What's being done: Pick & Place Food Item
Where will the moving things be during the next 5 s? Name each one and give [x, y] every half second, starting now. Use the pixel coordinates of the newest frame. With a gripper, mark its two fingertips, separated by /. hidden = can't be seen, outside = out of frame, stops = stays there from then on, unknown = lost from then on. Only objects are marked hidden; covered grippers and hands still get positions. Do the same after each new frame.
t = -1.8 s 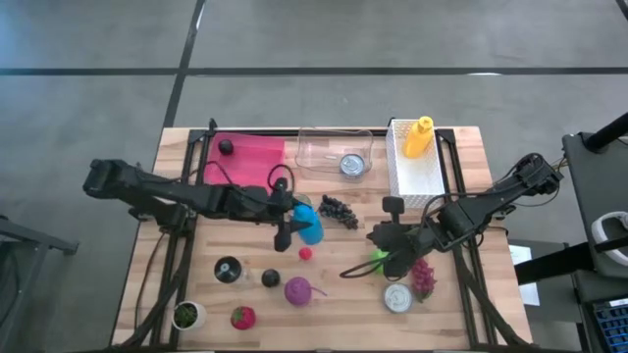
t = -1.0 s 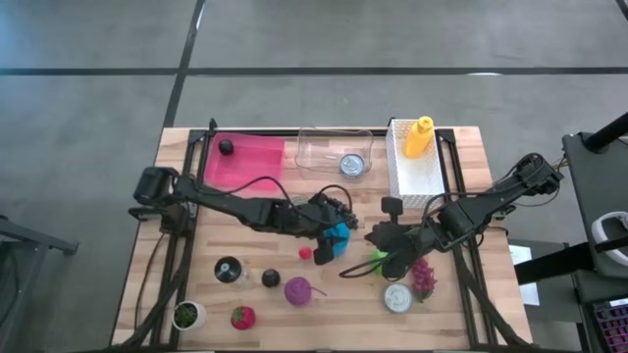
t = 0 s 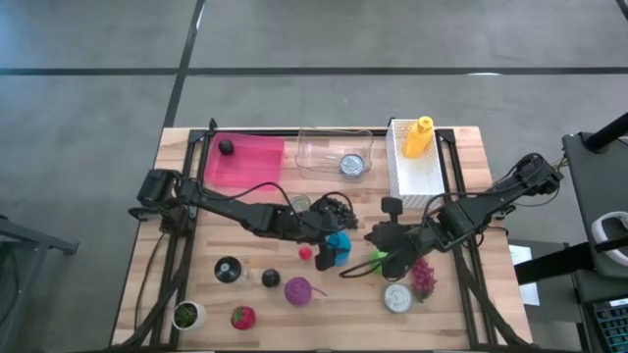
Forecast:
robot's left gripper: [344, 225]/[348, 251] [343, 221]/[346, 248] [328, 215]/[331, 243] [305, 217]/[308, 246] stops
robot's right gripper: [366, 237]/[366, 237] [366, 237]/[366, 237] [365, 238]/[365, 238] [364, 238]/[364, 238] [363, 243]/[363, 238] [364, 253]/[362, 232] [364, 256]/[362, 229] [361, 257]/[359, 231] [356, 258]/[354, 237] [345, 249]/[344, 235] [339, 249]/[339, 234]

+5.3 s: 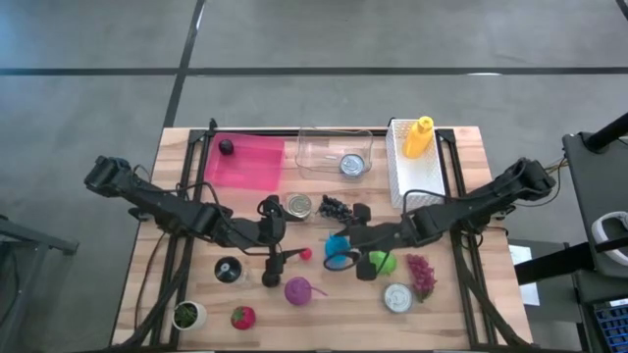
blue bottle: [337, 249] [337, 249] [337, 249] [339, 242] [345, 226] [350, 209] [386, 140] [403, 122] stops
robot's right gripper: [335, 251]/[335, 237] [335, 250]/[335, 238] [336, 248]/[336, 240] [336, 246]/[336, 242] [337, 243]/[337, 239] [355, 201]/[356, 197] [396, 130]/[399, 128] [411, 109]/[414, 108] [411, 106]/[414, 105] [407, 108]/[410, 107] [403, 113]/[406, 111]

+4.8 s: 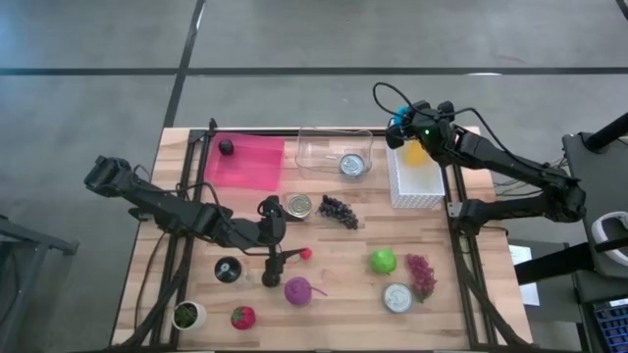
blue bottle: [403, 122] [407, 122] [412, 126] [416, 130] stops
robot's right gripper: [404, 112]/[407, 110] [406, 113]/[409, 112] [416, 111]/[419, 110] [424, 114]/[427, 113] [424, 114]/[431, 114] [421, 114]/[433, 113] [414, 113]/[425, 110] [384, 163]/[389, 153] [366, 206]/[367, 201] [356, 220]/[356, 218] [349, 223]/[349, 215]

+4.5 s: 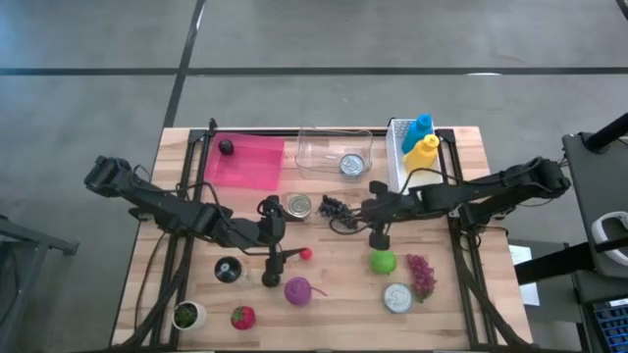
robot's right gripper: [356, 220]/[356, 218] [349, 223]/[349, 215] [345, 219]/[346, 211] [344, 218]/[345, 214] [344, 212]/[344, 212] [343, 214]/[343, 214] [342, 220]/[342, 214] [342, 220]/[343, 213] [341, 216]/[341, 216] [341, 209]/[341, 209] [346, 208]/[346, 208]

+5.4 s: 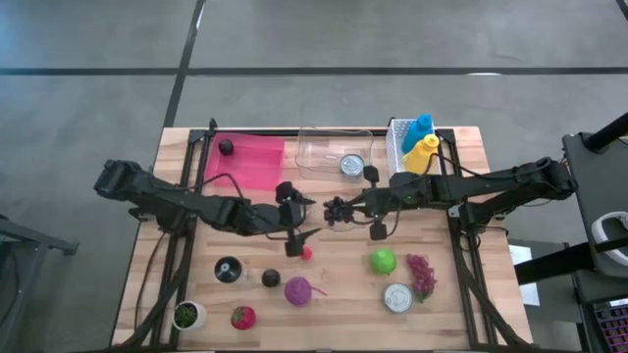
black grape bunch: [339, 211] [338, 211] [338, 211] [338, 211] [339, 211] [336, 212] [314, 199] [278, 176] [245, 154] [238, 154] [233, 157]
robot's left gripper: [316, 203]/[321, 228] [327, 198]/[334, 222] [329, 202]/[334, 219] [331, 209]/[331, 210] [331, 210]/[331, 210] [331, 209]/[331, 210] [327, 203]/[327, 203] [282, 175]/[282, 176] [243, 147]/[244, 147] [234, 146]/[234, 146] [231, 155]/[231, 155]
robot's right gripper: [343, 207]/[343, 207] [342, 207]/[342, 207] [342, 207]/[342, 207] [342, 207]/[342, 207] [342, 208]/[342, 207] [342, 213]/[341, 202] [351, 210]/[349, 195] [357, 210]/[355, 195] [353, 213]/[352, 197] stops

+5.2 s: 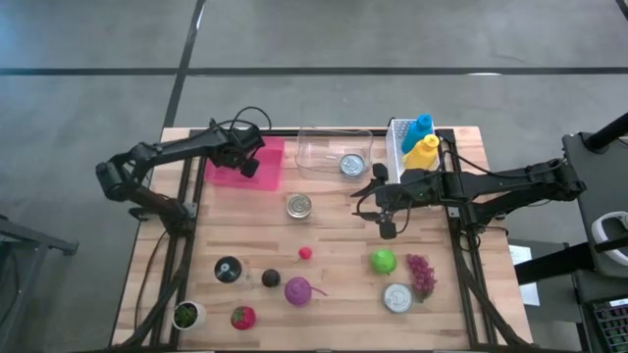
silver tin can: [299, 206] [299, 206] [299, 206] [299, 206] [299, 206] [299, 206] [299, 206] [299, 206] [302, 206] [310, 206] [315, 206]
robot's left gripper: [229, 157]/[229, 157] [227, 156]/[231, 158] [224, 154]/[233, 159] [224, 147]/[233, 152] [235, 150]/[244, 155] [258, 169]/[265, 176] [262, 174]/[268, 181] [263, 176]/[270, 183] stops
robot's right gripper: [352, 214]/[351, 198] [352, 213]/[351, 198] [352, 213]/[351, 198] [352, 213]/[351, 198] [350, 212]/[350, 204] [336, 205]/[336, 204] [321, 206]/[321, 206] [307, 201]/[307, 201] [306, 205]/[306, 205] [323, 205]/[323, 205] [329, 207]/[329, 207]

